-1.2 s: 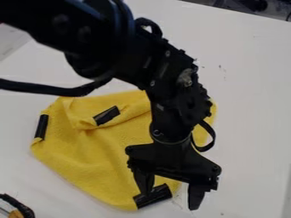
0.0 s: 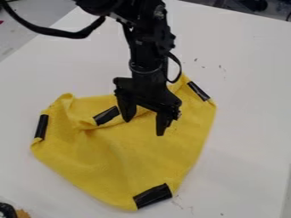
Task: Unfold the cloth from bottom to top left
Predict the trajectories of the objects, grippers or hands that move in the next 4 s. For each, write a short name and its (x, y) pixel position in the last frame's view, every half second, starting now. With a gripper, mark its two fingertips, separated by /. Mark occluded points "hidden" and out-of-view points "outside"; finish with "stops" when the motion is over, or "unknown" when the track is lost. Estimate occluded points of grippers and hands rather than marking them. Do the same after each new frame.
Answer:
yellow cloth with taped corners: (126, 139) (126, 139) (126, 139) (127, 139) (127, 139) (130, 128) (131, 125) stops
black robot gripper: (128, 121)/(160, 135) (116, 123)/(144, 133) (104, 124)/(128, 130) (102, 123)/(117, 126) (106, 120)/(110, 121) (116, 87)/(120, 88) (114, 76)/(118, 77) (112, 52)/(128, 64) (121, 33)/(136, 49)

